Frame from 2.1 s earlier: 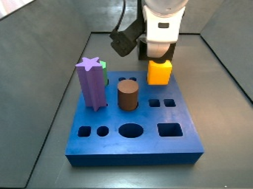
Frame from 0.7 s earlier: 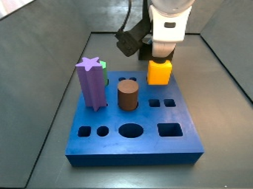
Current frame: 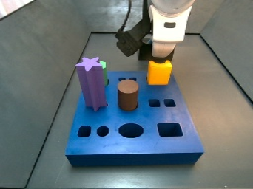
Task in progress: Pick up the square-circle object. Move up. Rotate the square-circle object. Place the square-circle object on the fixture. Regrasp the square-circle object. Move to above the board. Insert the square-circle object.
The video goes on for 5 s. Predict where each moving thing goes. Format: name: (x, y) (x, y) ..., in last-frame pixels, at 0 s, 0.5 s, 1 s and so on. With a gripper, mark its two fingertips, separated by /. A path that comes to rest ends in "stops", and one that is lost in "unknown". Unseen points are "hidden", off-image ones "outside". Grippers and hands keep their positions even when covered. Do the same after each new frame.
gray-blue square-circle peg: (157, 40) (157, 40) (157, 40) (157, 39) (153, 32) hidden hidden (125, 1) (122, 3) (122, 8) (120, 9)
gripper: (155, 46)/(156, 20) (155, 46)/(156, 20) (155, 46)/(156, 20) (155, 46)/(156, 20) (152, 32)/(152, 20) (141, 15)/(142, 3) outside outside outside outside outside

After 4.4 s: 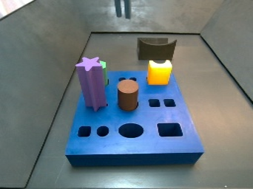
gray-blue square-circle peg: (123, 7) (120, 9) (118, 11) (115, 13) (114, 14) (113, 15) (111, 15) (111, 26) (112, 37) stops
gripper: outside outside outside outside outside outside outside (106, 10)/(118, 10) (107, 23)/(118, 24) (107, 23)/(118, 23) (102, 23)/(123, 24)

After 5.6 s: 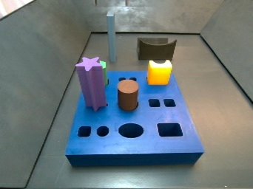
gripper: (99, 6)/(126, 6) (98, 3)/(125, 1) (99, 4)/outside (102, 5)/outside (106, 6)/outside (111, 6)/outside (115, 6)/outside (120, 5)/outside (123, 4)/(100, 0) (125, 3)/(98, 1) (124, 6)/(97, 5)

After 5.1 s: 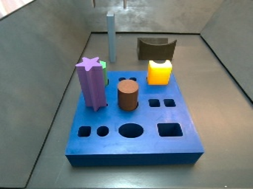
gray-blue square-circle peg: (112, 37) (112, 37) (110, 32) (109, 21) (109, 13) (110, 11) (111, 13) (111, 14) (112, 15) (110, 17) (104, 22)
gripper: (124, 9)/(97, 9) (124, 24)/(98, 23) (117, 22)/(106, 21) (118, 3)/(106, 2) outside outside outside outside outside outside outside

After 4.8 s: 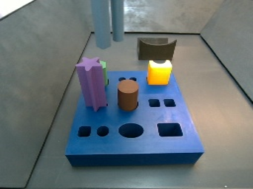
gray-blue square-circle peg: (107, 20) (99, 24) (90, 26) (74, 28) (66, 31) (74, 39) (75, 45) (75, 54) (76, 63) (83, 77) (82, 88)
gripper: outside outside outside outside outside (85, 26)/(89, 15) (87, 43)/(91, 30) (88, 53)/(92, 39) (87, 61)/(91, 46) (94, 81)/(100, 66) (86, 93)/(91, 77)

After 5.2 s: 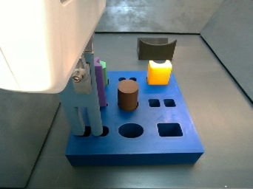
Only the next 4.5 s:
gray-blue square-circle peg: (79, 92) (83, 89) (82, 92) (87, 89) (86, 92) (85, 93) (86, 96) (87, 103) (93, 110) (100, 111)
blue board with shaped holes: (134, 118) (134, 118) (134, 118) (134, 118) (134, 118) (134, 117) (135, 116) (137, 116) (141, 120) (146, 119)
gripper: (85, 94)/(90, 78) (92, 92)/(93, 76) (91, 94)/(92, 78) (95, 91)/(96, 76) (94, 94)/(96, 78) (93, 95)/(95, 78) (95, 99)/(98, 82) (96, 106)/(99, 89) (101, 115)/(105, 97) (109, 116)/(110, 98)

